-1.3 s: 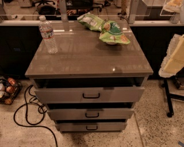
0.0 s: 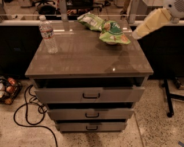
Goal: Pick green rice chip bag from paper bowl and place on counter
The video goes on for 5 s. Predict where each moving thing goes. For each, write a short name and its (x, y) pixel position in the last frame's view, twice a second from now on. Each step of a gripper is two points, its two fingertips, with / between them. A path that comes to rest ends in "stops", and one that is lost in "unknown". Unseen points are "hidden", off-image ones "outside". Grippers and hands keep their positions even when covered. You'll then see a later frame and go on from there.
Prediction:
robot gripper with yellow fingers: (134, 36)/(136, 33) (126, 30)/(129, 27) (121, 25)/(124, 22) (113, 21)/(116, 18) (104, 17)/(108, 15) (103, 19)/(107, 17) (102, 23)/(106, 20) (100, 27)/(105, 23) (102, 32)/(106, 25) (105, 31)/(107, 26) (107, 31)/(109, 28)

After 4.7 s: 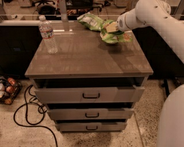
green rice chip bag: (114, 32) (113, 33) (113, 33) (118, 23) (124, 13) (126, 8) (124, 9) (107, 30) (95, 43) (90, 44) (88, 45)
robot gripper with yellow fingers: (106, 31)/(108, 27) (107, 31)/(109, 28) (107, 31)/(109, 28) (113, 21)/(115, 18) (119, 11)/(121, 7) (122, 4)/(124, 1) (120, 5)/(121, 1) (104, 27)/(106, 22) (91, 40)/(94, 36) (86, 41)/(89, 37) (84, 42)/(87, 38)

